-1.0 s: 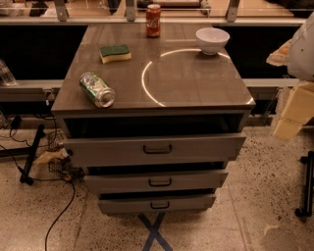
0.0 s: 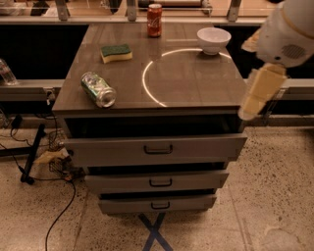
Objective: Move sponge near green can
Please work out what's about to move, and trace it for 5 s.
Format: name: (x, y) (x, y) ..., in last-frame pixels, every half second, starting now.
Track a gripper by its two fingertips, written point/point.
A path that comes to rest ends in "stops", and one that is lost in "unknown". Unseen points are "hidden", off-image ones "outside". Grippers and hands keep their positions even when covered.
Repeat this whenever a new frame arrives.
green and yellow sponge: (115, 53) (115, 53) (115, 53) (115, 53) (115, 53) (115, 53) (115, 53) (116, 52) (120, 48) (126, 51) (131, 55)
robot gripper with yellow fingers: (245, 118)/(241, 111) (200, 89)/(198, 83) (178, 82)/(176, 76) (167, 77)/(166, 71) (146, 70)/(145, 65) (120, 66)/(119, 60) (102, 66)/(102, 60) (107, 61)/(107, 54) (114, 55)/(114, 48) (120, 60)/(119, 52) (125, 65)/(124, 57)

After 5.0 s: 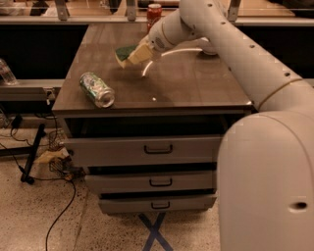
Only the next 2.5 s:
green and yellow sponge: (131, 55) (128, 66) (124, 70) (123, 73) (123, 75) (123, 78)
robot gripper with yellow fingers: (125, 65)/(124, 57) (125, 76)/(123, 67) (121, 80)/(119, 70) (124, 80)/(121, 69) (136, 76)/(134, 67) (149, 72)/(147, 65)

